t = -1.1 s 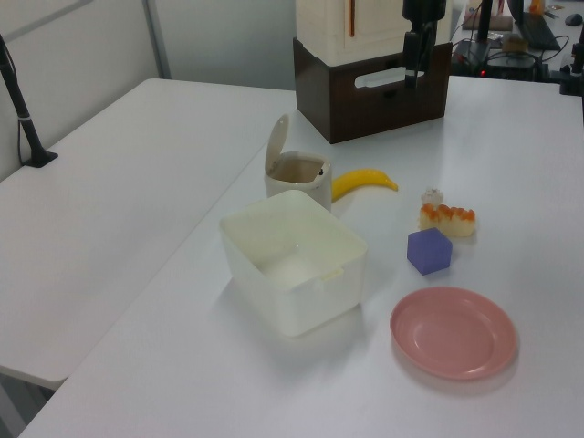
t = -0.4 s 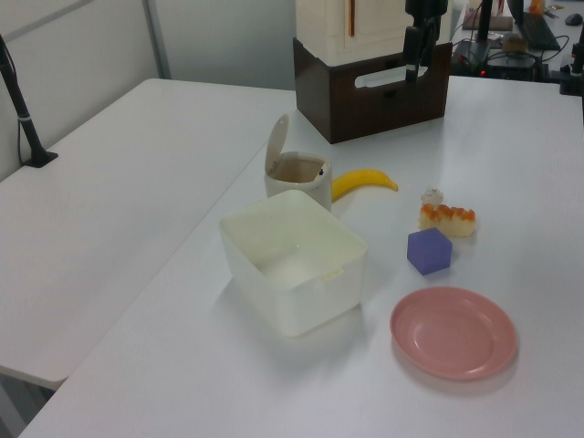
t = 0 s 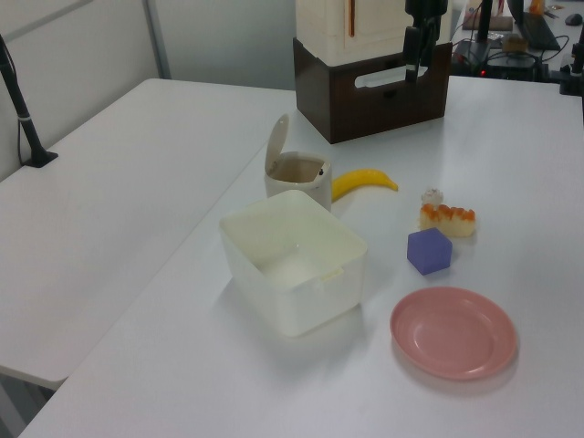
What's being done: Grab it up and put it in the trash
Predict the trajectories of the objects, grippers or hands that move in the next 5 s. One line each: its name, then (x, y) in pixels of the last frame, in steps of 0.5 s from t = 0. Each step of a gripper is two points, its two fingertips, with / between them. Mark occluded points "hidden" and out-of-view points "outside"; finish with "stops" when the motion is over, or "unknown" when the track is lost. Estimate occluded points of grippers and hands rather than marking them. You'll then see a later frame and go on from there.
gripper: (425, 67)/(411, 82) (425, 67)/(411, 82) (424, 70)/(410, 85) (426, 103)/(415, 119) (431, 119)/(421, 137) (433, 163)/(425, 184) (431, 172)/(424, 192) (429, 184)/(424, 201) (430, 188)/(427, 200) (430, 191)/(429, 199) (430, 193)/(429, 196)

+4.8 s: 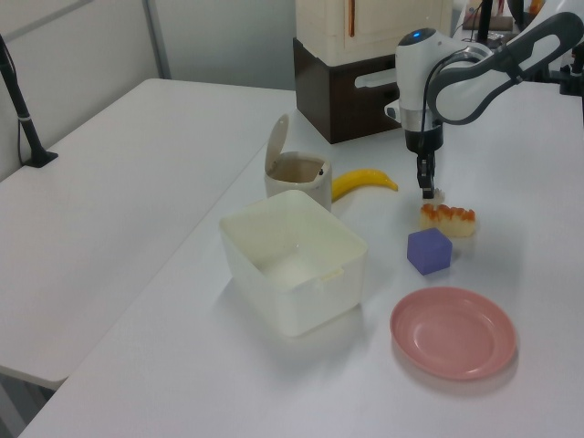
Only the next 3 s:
white crumpled paper ball: (433, 197) (429, 194) (392, 160) (345, 148) hidden hidden hidden
gripper: (430, 193)/(429, 197) (426, 189)/(425, 192) (392, 157)/(391, 159) (340, 134)/(339, 136) (307, 139)/(298, 146) (319, 132)/(304, 146) (397, 111)/(385, 129)

